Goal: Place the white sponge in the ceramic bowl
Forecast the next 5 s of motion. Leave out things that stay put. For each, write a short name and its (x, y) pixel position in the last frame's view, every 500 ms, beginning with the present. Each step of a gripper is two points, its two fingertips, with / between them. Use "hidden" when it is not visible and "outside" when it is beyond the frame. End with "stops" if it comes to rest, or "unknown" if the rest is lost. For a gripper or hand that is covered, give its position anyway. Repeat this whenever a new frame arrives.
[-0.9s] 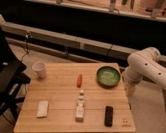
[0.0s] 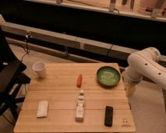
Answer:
robot gripper with tan fingers: (129, 97)/(125, 86) (128, 96)/(124, 86) (126, 96)/(123, 86) (125, 96)/(122, 85) (124, 95)/(121, 85) (123, 95)/(120, 85) (122, 94)/(119, 84) (121, 94)/(118, 84) (120, 93)/(117, 84) (115, 93)/(111, 84) (111, 93)/(105, 84)

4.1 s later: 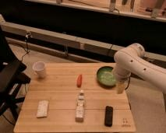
robot gripper with tan fingers: (119, 93)/(117, 84) (114, 93)/(110, 84) (110, 93)/(103, 84) (105, 93)/(96, 85) (100, 93)/(90, 85) (95, 93)/(83, 85) (90, 93)/(76, 86) (85, 93)/(70, 86) (81, 93)/(63, 86) (76, 93)/(56, 87) (71, 93)/(49, 87)

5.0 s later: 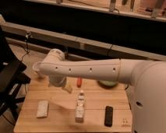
robot gripper with tan fingers: (71, 93)/(49, 87) (69, 94)/(48, 88) (68, 94)/(46, 89) (66, 95)/(45, 90) (65, 95)/(43, 92) (63, 96)/(42, 93) (62, 96)/(40, 94) (60, 97)/(39, 95) (59, 97)/(37, 96) (57, 98)/(36, 97) (56, 98)/(34, 99)

